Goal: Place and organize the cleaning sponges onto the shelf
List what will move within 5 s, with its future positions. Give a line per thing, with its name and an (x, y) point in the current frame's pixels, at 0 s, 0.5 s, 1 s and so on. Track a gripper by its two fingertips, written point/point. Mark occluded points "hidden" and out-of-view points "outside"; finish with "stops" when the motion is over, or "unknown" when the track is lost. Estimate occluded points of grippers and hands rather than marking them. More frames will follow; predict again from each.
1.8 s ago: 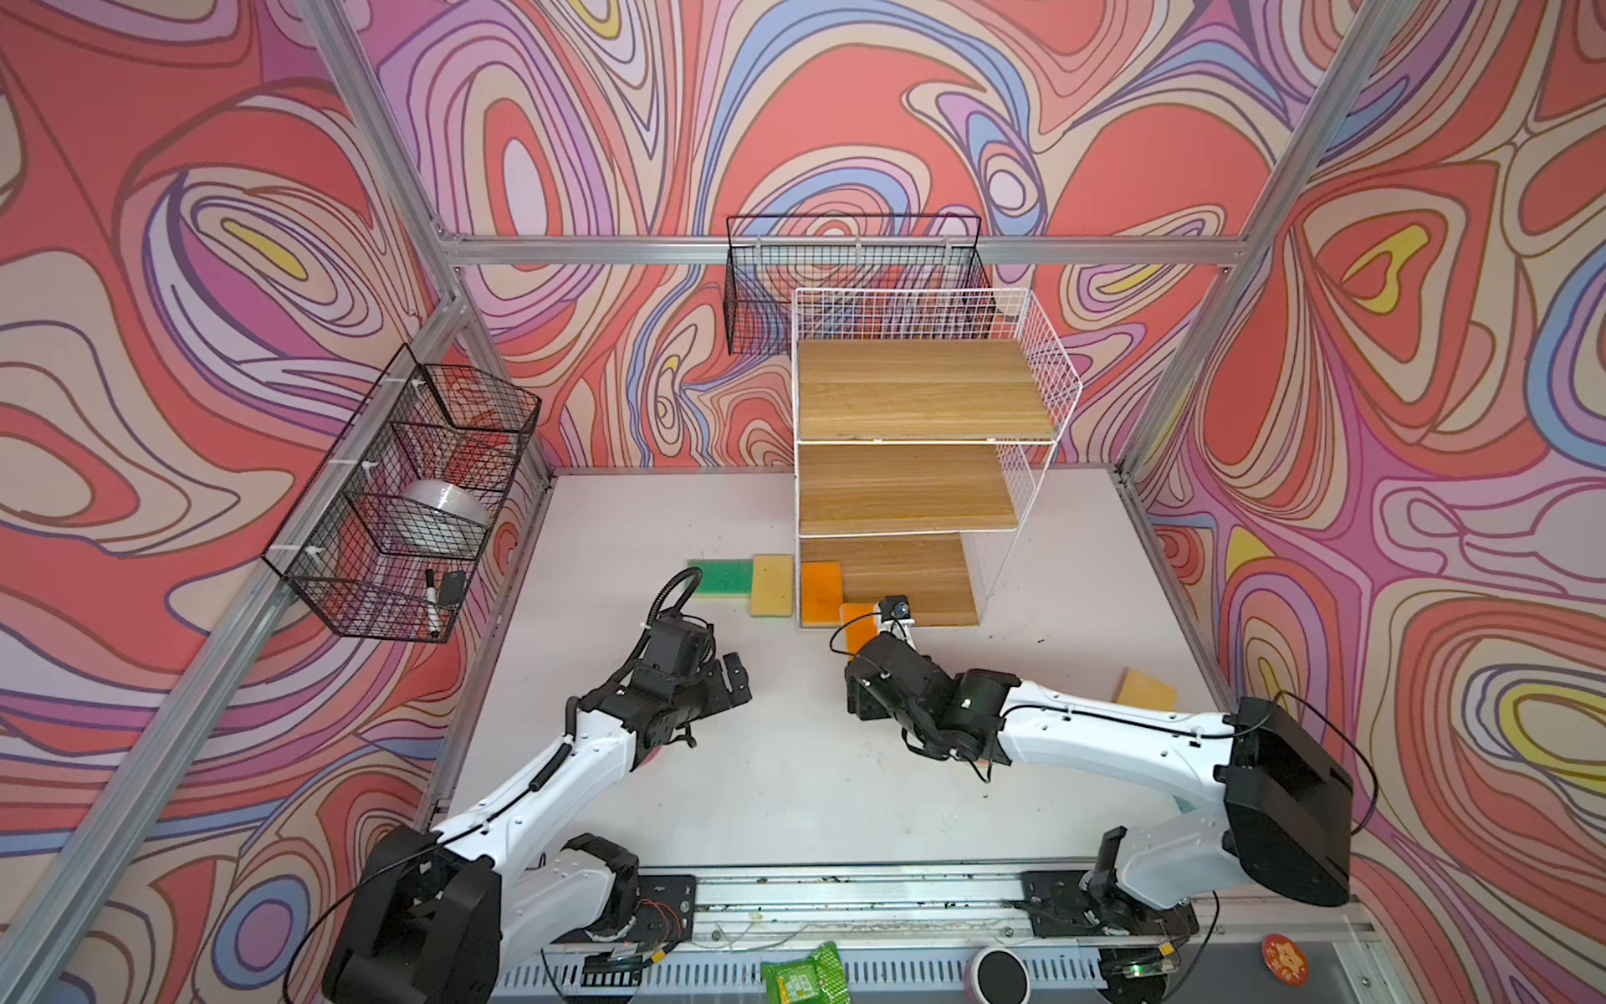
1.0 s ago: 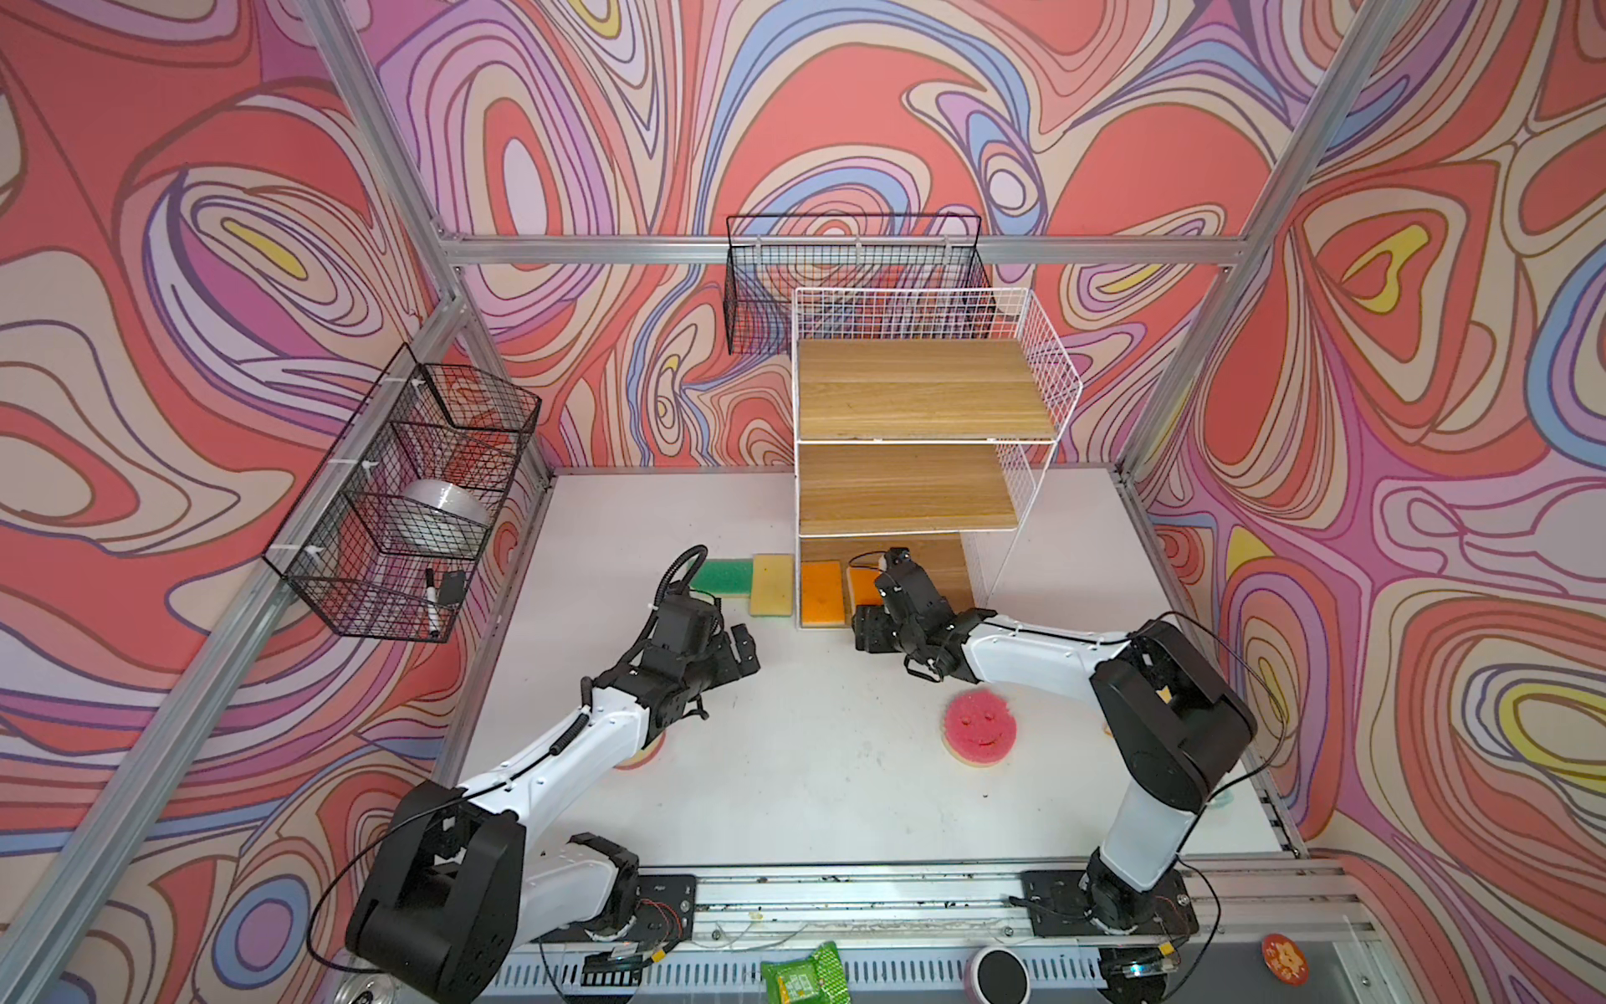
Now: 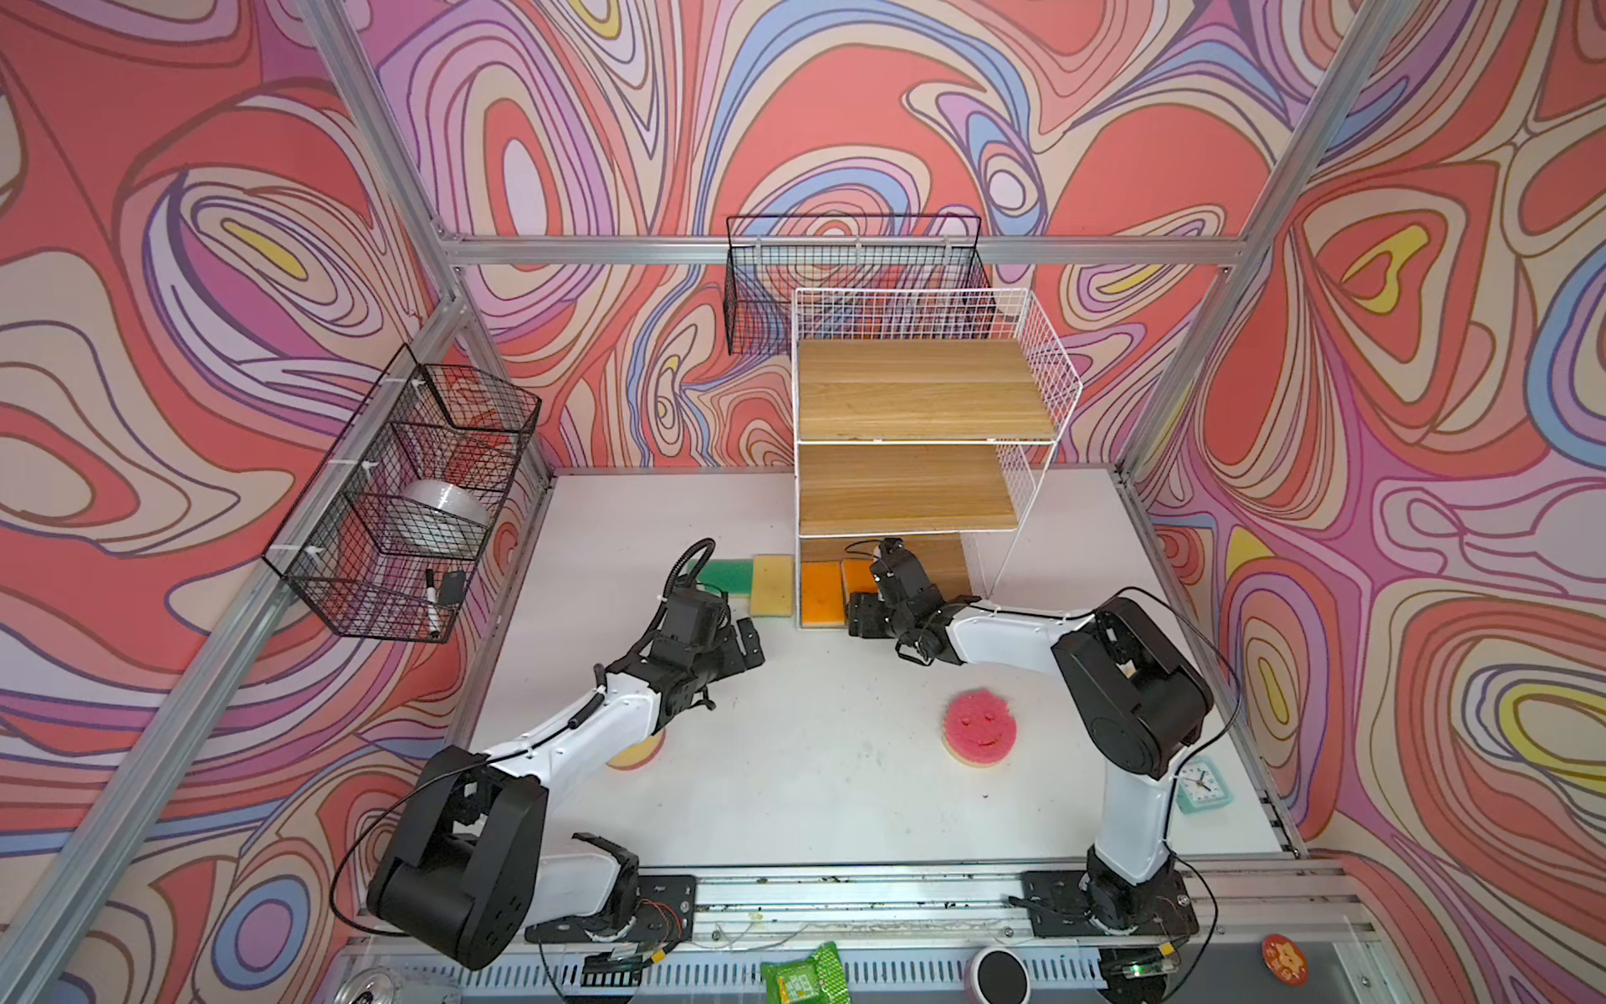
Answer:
green sponge: (720, 577) (720, 577) (720, 577) (720, 577) (720, 577) (720, 577) (720, 577) (720, 582) (719, 607) (722, 632) (740, 650)
robot's left gripper: (701, 654)/(757, 636) (701, 654)/(756, 636) (699, 654)/(755, 635) (698, 653)/(754, 635) (704, 631)/(747, 616) (690, 562)/(728, 549) (703, 532)/(725, 528) (715, 542)/(716, 542) (716, 568)/(717, 568) (717, 615)/(718, 615) (714, 631)/(742, 624)
robot's right gripper: (848, 609)/(887, 610) (844, 609)/(886, 609) (844, 610)/(885, 611) (841, 609)/(882, 611) (848, 601)/(891, 602) (871, 615)/(915, 614) (869, 646)/(910, 641) (878, 654)/(915, 648) (887, 651)/(924, 645) stops

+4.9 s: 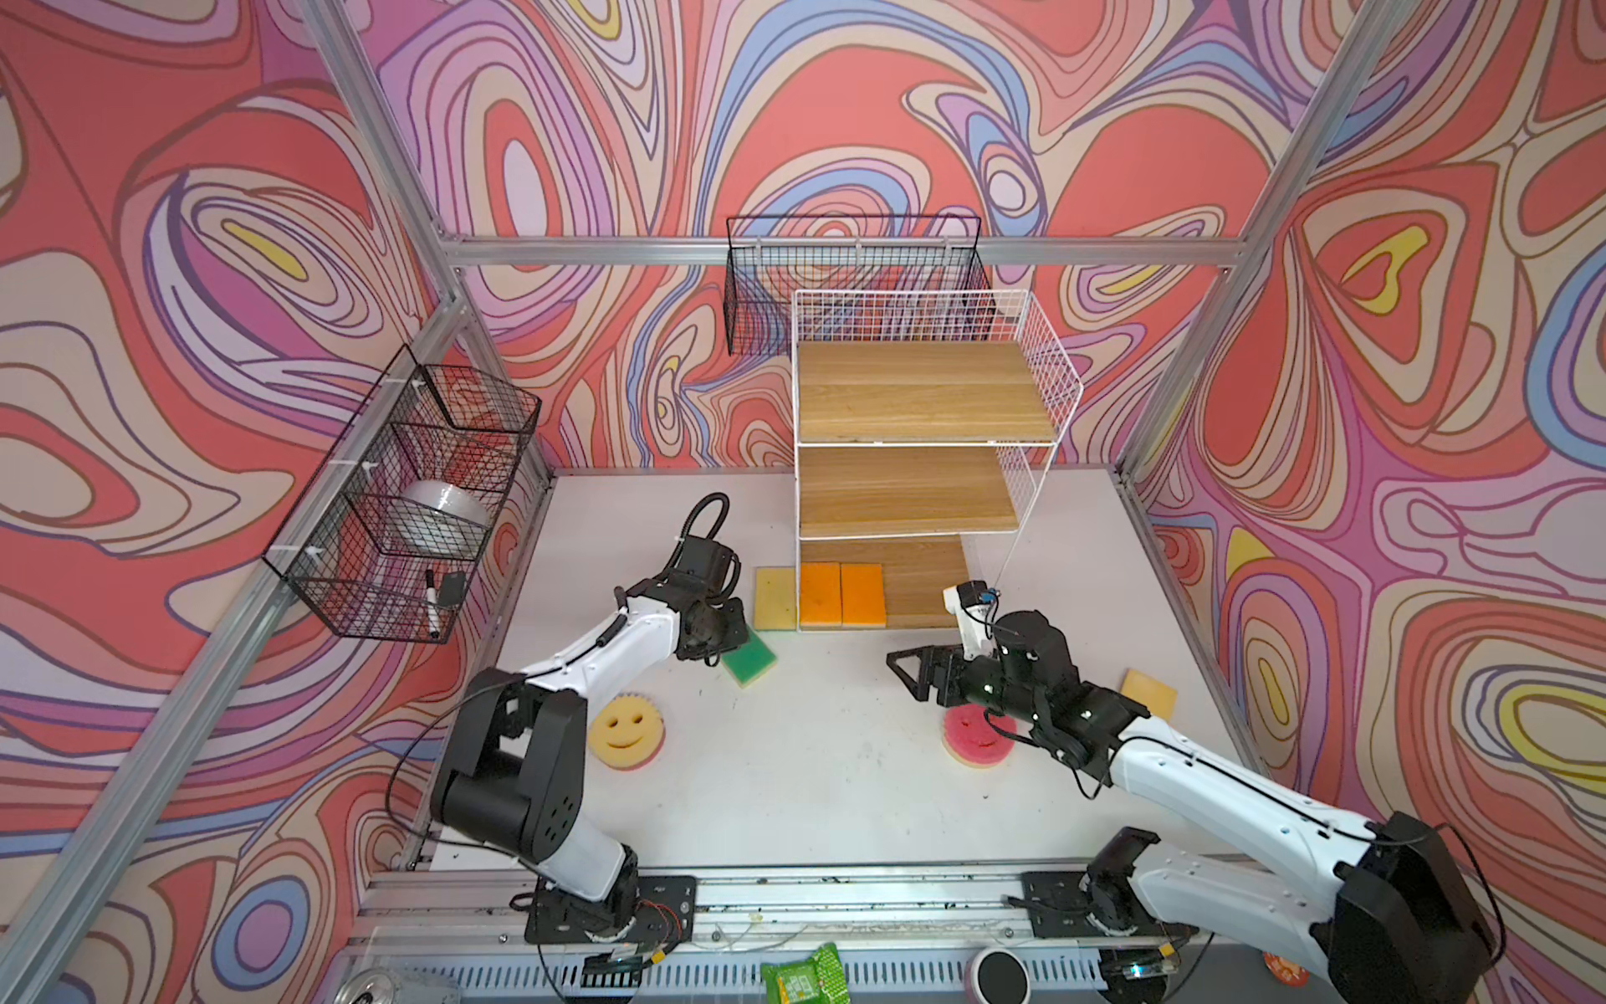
green sponge: (740, 650) (740, 650) (740, 650) (742, 651) (765, 660) (796, 685) (806, 693) stops
yellow and green sponge: (775, 597) (775, 597) (775, 597) (775, 597) (775, 597) hidden hidden (745, 627) stops
robot's left gripper: (722, 637)/(737, 634) (691, 644)/(739, 629) (704, 608)/(705, 607) (717, 621)/(718, 621) (747, 644)/(748, 644) (785, 684)/(786, 684) (736, 657)/(789, 649) (700, 680)/(761, 669) stops
robot's right gripper: (889, 657)/(927, 654) (891, 651)/(937, 649) (886, 660)/(932, 657) (884, 663)/(930, 660) (884, 663)/(929, 661) (881, 670)/(926, 662) (852, 684)/(894, 658) (813, 697)/(849, 663) (800, 716)/(834, 678) (802, 734)/(835, 690) (809, 727)/(837, 688)

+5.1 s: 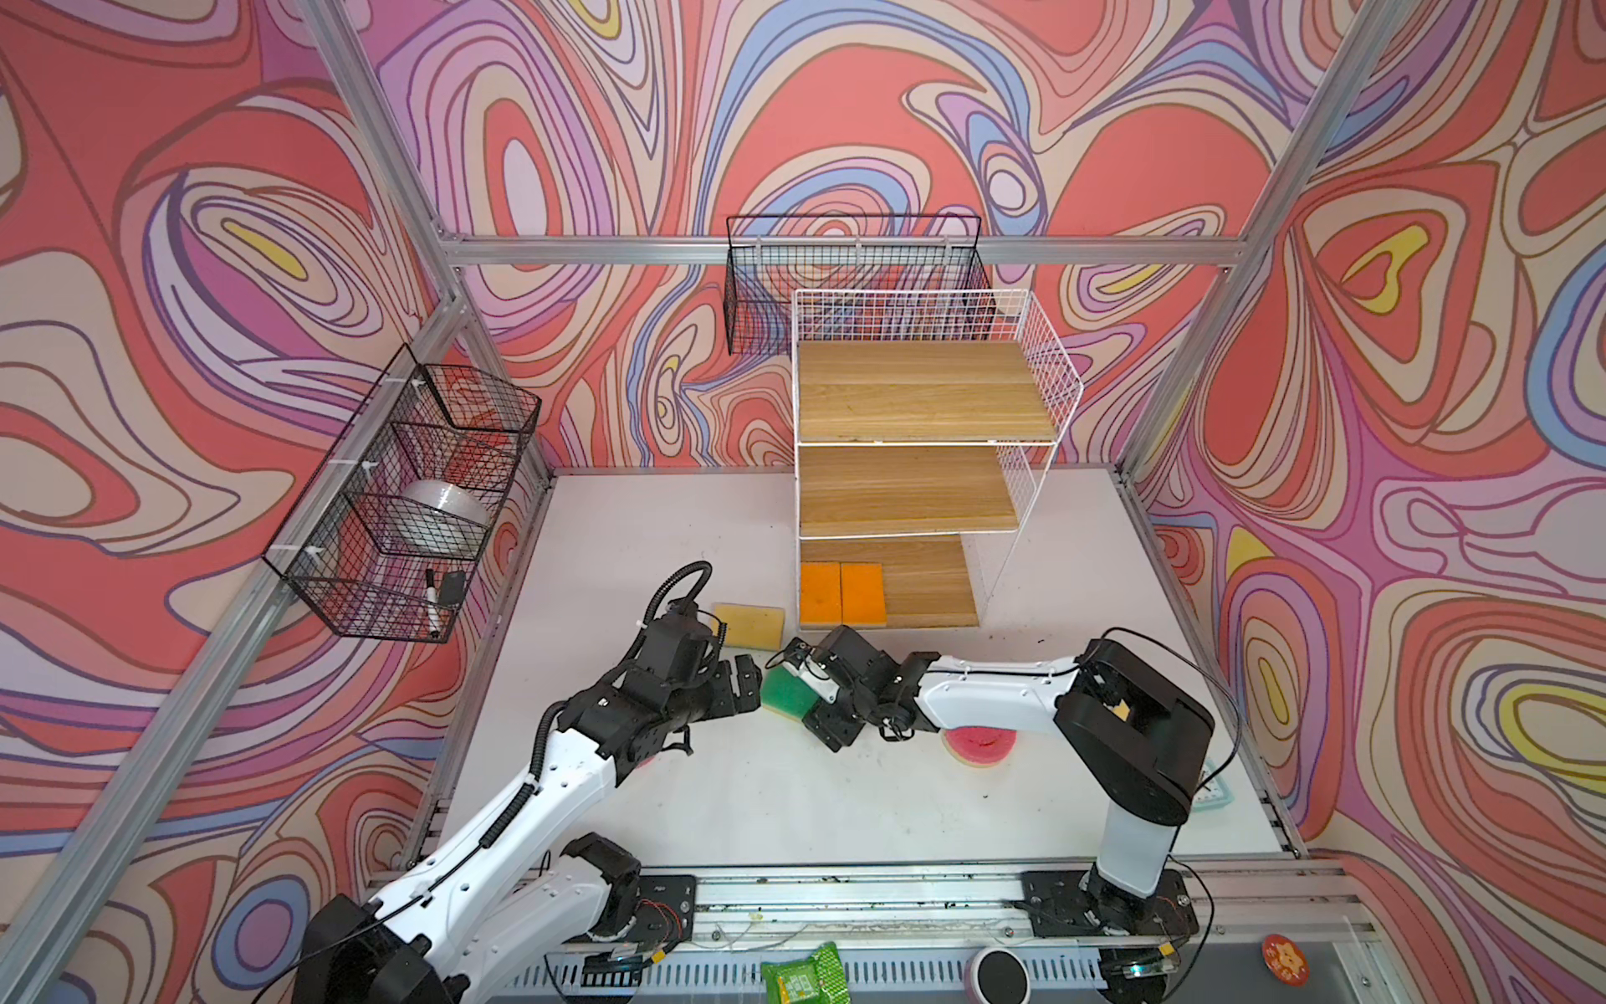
green sponge: (798, 698) (798, 692) (804, 665) (850, 636) (898, 592) (915, 552) (881, 528) (857, 503) (844, 487) (835, 480) (831, 482)
robot's right gripper: (809, 727)/(836, 689) (808, 722)/(832, 689) (815, 700)/(841, 668) (865, 674)/(898, 651) (904, 631)/(940, 624) (905, 590)/(941, 593) (862, 561)/(898, 565) (837, 540)/(874, 547) (833, 516)/(868, 524) (820, 510)/(856, 518) (806, 507)/(853, 517)

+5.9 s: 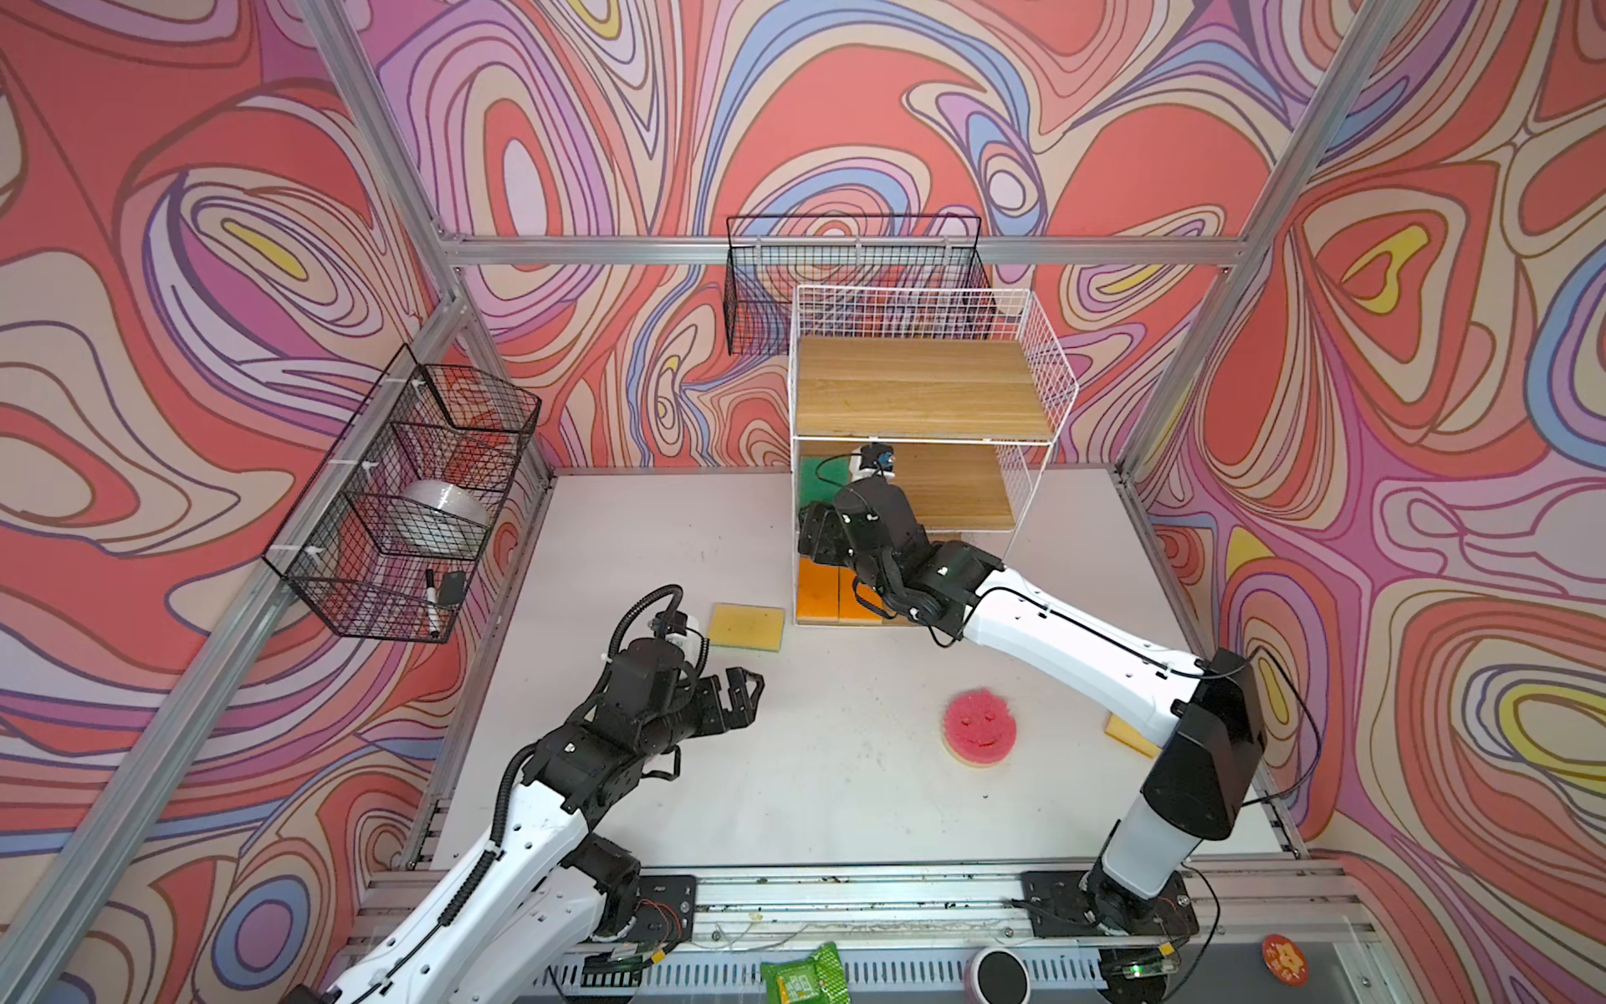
robot's left gripper: (704, 690)/(761, 681) (693, 668)/(754, 658) (676, 648)/(731, 634) (687, 621)/(724, 608) (703, 621)/(725, 614) (710, 619)/(724, 614) (718, 614)/(719, 614) (715, 606)/(716, 606) (717, 633)/(718, 632) (723, 638)/(724, 638) (730, 624)/(731, 624)
robot's right gripper: (802, 511)/(849, 518) (808, 528)/(856, 531) (825, 567)/(873, 561) (839, 627)/(878, 609) (842, 651)/(879, 626) (838, 656)/(875, 630) (838, 655)/(876, 629) (830, 668)/(875, 638) (838, 643)/(869, 636) (805, 645)/(826, 642) (788, 632)/(801, 631)

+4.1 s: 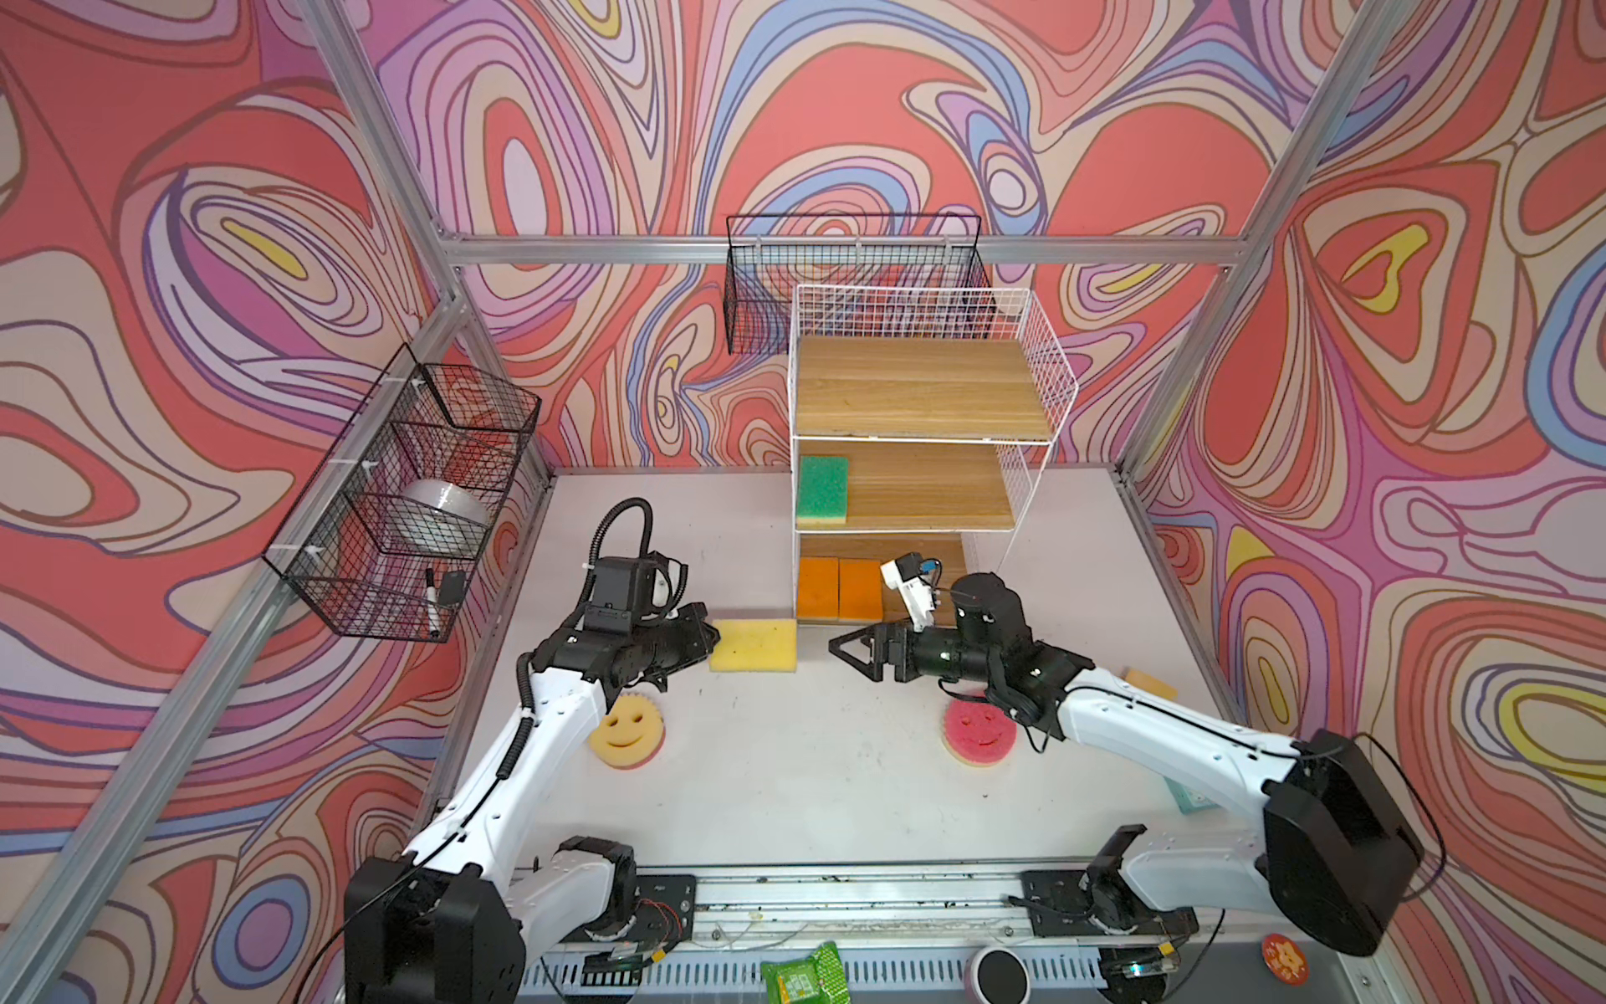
yellow and green sponge: (753, 645) (760, 645) (765, 636) (770, 627) (768, 666) (776, 673) (767, 686) (773, 682) (760, 692) (750, 700) hidden
robot's left gripper: (717, 637)/(718, 636) (724, 637)/(725, 637) (731, 623)/(732, 623) (724, 624)/(743, 615) (683, 619)/(736, 598) (635, 631)/(692, 605) (631, 635)/(686, 607) (634, 637)/(688, 608) (637, 637)/(690, 608) (629, 650)/(682, 617) (617, 671)/(672, 634)
robot's right gripper: (829, 647)/(858, 640) (802, 643)/(821, 640) (787, 630)/(799, 630) (792, 629)/(794, 629) (794, 664)/(798, 661) (786, 677)/(792, 671) (779, 718)/(792, 691) (772, 727)/(793, 684) (765, 751)/(796, 697) (733, 704)/(787, 678) (737, 727)/(786, 703)

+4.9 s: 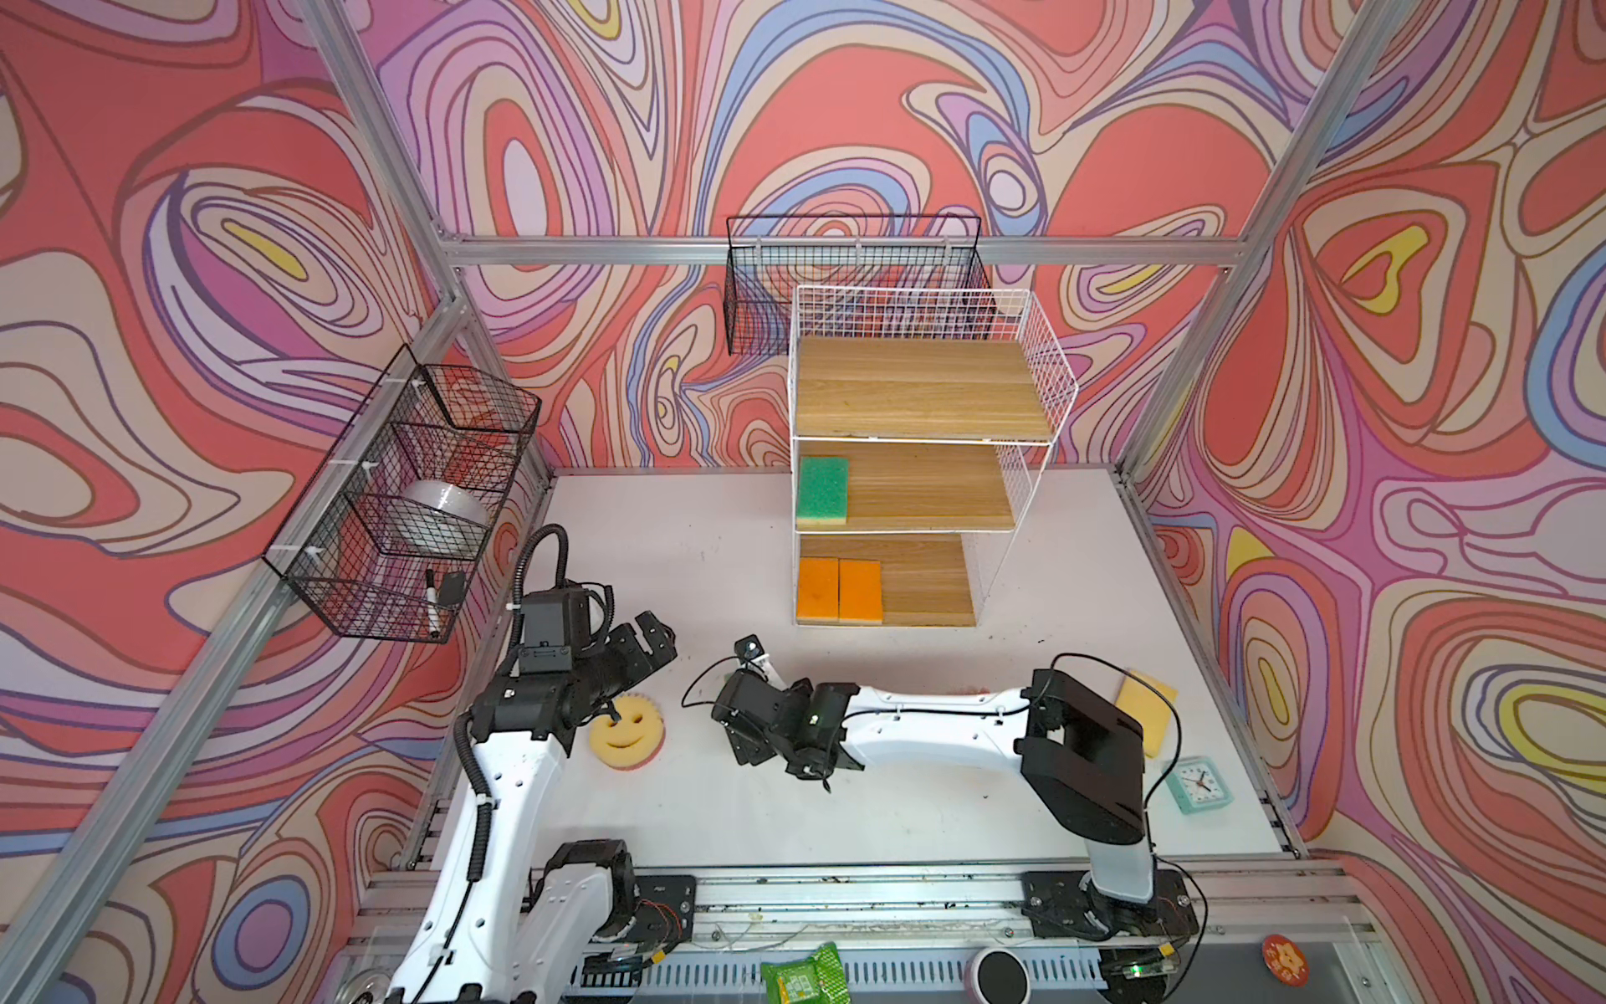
yellow and green sponge: hidden hidden hidden hidden (748, 705) (749, 705) (755, 697) (812, 651) (892, 588) (897, 538) (888, 510)
robot's left gripper: (617, 671)/(671, 634) (618, 671)/(673, 634) (620, 672)/(674, 635) (621, 672)/(675, 635) (620, 672)/(674, 635) (620, 672)/(674, 635) (629, 668)/(682, 633) (647, 654)/(700, 624) (684, 645)/(738, 621) (696, 636)/(748, 611) (699, 635)/(749, 608)
robot's right gripper: (737, 724)/(785, 701) (735, 728)/(785, 704) (735, 729)/(784, 706) (732, 738)/(782, 715) (738, 743)/(787, 720) (745, 742)/(787, 723) (752, 735)/(793, 717) (800, 697)/(847, 682) (879, 642)/(930, 636) (889, 568)/(937, 567) (862, 542)/(907, 540)

